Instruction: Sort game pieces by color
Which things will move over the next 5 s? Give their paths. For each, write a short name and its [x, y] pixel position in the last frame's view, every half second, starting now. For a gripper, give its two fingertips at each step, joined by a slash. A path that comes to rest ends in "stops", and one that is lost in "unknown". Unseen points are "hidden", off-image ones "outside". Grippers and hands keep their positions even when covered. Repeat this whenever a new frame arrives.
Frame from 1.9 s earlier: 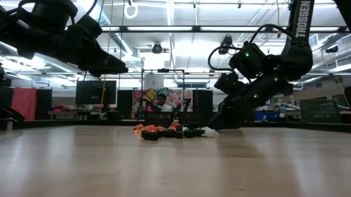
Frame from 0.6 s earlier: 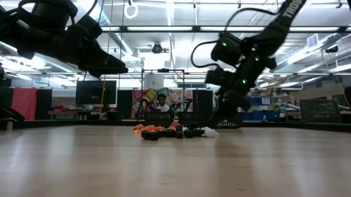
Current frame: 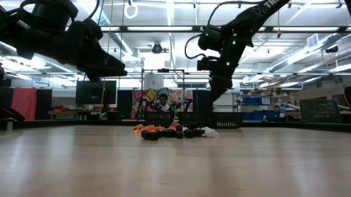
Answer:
white game piece: [206, 131] [206, 131] [206, 131] [206, 131] [206, 131] [206, 131] [206, 131] [206, 131] [215, 131] [229, 132] [229, 132]
white game piece: [188, 130] [188, 130] [188, 130] [188, 130] [188, 130] [188, 130] [188, 130] [188, 130] hidden [196, 129] [196, 129]
robot's left gripper: [125, 72]/[124, 67] [123, 77]/[122, 71] [123, 77]/[122, 71] [121, 81]/[119, 77] [125, 72]/[123, 68] [127, 68]/[126, 63] [127, 67]/[126, 63] [127, 67]/[126, 63] [126, 70]/[125, 65] [125, 72]/[124, 67] [124, 75]/[123, 69]
robot's right gripper: [211, 104]/[211, 103] [217, 105]/[218, 105] [210, 98]/[212, 99] [186, 92]/[188, 93] [196, 113]/[199, 113] [195, 114]/[194, 115] [187, 123]/[186, 123] [191, 130]/[190, 128] [190, 125]/[190, 124] [180, 102]/[181, 102] [189, 101]/[190, 101]

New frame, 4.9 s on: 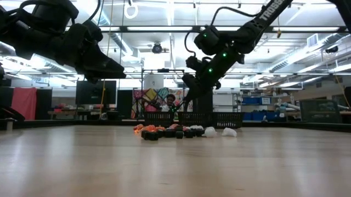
white game piece: [229, 132] [229, 132] [229, 132] [229, 132] [229, 132] [229, 132] [229, 132] [229, 132] [224, 132] [221, 131] [220, 131]
robot's left gripper: [124, 75]/[123, 70] [125, 72]/[124, 67] [127, 65]/[127, 61] [129, 62]/[127, 59] [126, 62]/[123, 61] [129, 64]/[128, 61] [129, 63]/[128, 60] [130, 59]/[129, 55] stops
robot's right gripper: [188, 100]/[189, 100] [189, 101]/[192, 102] [188, 81]/[190, 82] [195, 91]/[194, 92] [198, 108]/[195, 110] [218, 126]/[212, 123] [230, 136]/[226, 134] [242, 128]/[238, 128] [234, 134]/[232, 136] [225, 137]/[223, 137] [225, 138]/[223, 137]

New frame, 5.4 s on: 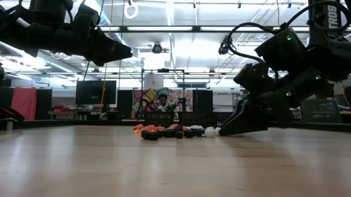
white game piece: [219, 131] [217, 131] [214, 131] [210, 131] [208, 130] stops
robot's left gripper: [131, 54]/[130, 50] [131, 52]/[131, 48] [131, 53]/[130, 48] [126, 71]/[125, 67] [127, 69]/[126, 65] [127, 68]/[126, 64] [126, 71]/[125, 67] [125, 73]/[124, 69] [125, 73]/[125, 69] [126, 71]/[125, 67] [125, 75]/[124, 71]
robot's right gripper: [223, 135]/[221, 134] [223, 135]/[220, 132] [221, 134]/[220, 132] [216, 129]/[215, 128] [214, 132]/[213, 131] [213, 133]/[212, 129] [214, 128]/[213, 125] [205, 133]/[204, 131] [205, 135]/[205, 134] [211, 127]/[211, 127] [216, 104]/[217, 103]

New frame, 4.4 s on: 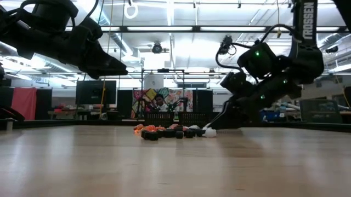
robot's left gripper: [126, 71]/[125, 67] [124, 77]/[123, 73] [125, 73]/[124, 70] [124, 75]/[123, 72] [125, 74]/[124, 70] [125, 73]/[125, 69] [121, 84]/[120, 80] [122, 80]/[122, 76] [122, 82]/[121, 78] [121, 83]/[120, 79] [123, 79]/[122, 75]
robot's right gripper: [210, 129]/[209, 129] [214, 109]/[215, 108] [223, 102]/[225, 102] [223, 108]/[225, 108] [211, 96]/[214, 96] [206, 91]/[205, 92] [198, 117]/[199, 116] [195, 128]/[196, 126] [193, 132]/[193, 131] [197, 137]/[197, 136] [209, 127]/[208, 126]

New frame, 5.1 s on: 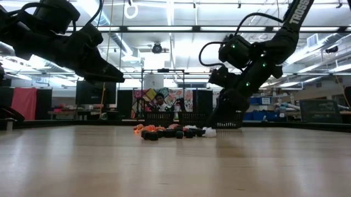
robot's left gripper: [123, 79]/[122, 75] [124, 77]/[123, 73] [124, 77]/[123, 72] [123, 77]/[123, 73] [126, 71]/[128, 70] [121, 76]/[125, 76] [118, 84]/[121, 85] [116, 88]/[120, 89] [118, 84]/[122, 84] [122, 72]/[126, 72] [123, 65]/[127, 65]
robot's right gripper: [209, 125]/[209, 124] [193, 102]/[193, 101] [184, 102]/[187, 102] [179, 100]/[182, 100] [168, 81]/[170, 82] [154, 81]/[156, 82] [152, 105]/[155, 106] [151, 104]/[154, 106] [153, 102]/[155, 104] [151, 94]/[153, 95] [157, 87]/[158, 89]

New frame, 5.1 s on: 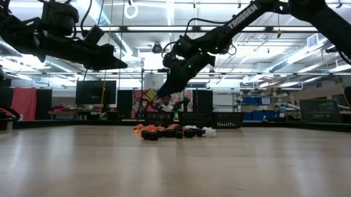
black game piece: [179, 135] [179, 135] [179, 135] [179, 135] [179, 135] [181, 132] [181, 121] [183, 112] [185, 106] hidden hidden
robot's left gripper: [123, 66]/[127, 66] [125, 68]/[129, 66] [124, 77]/[127, 75] [123, 80]/[126, 78] [123, 81]/[126, 79] stops
robot's right gripper: [158, 93]/[159, 95] [177, 97]/[174, 98] [183, 99]/[179, 100] [182, 112]/[176, 112] [185, 133]/[178, 132] [182, 131]/[180, 130] [183, 119]/[183, 119] [183, 99]/[183, 99] [187, 99]/[187, 99] [188, 100]/[189, 100] [177, 88]/[177, 89]

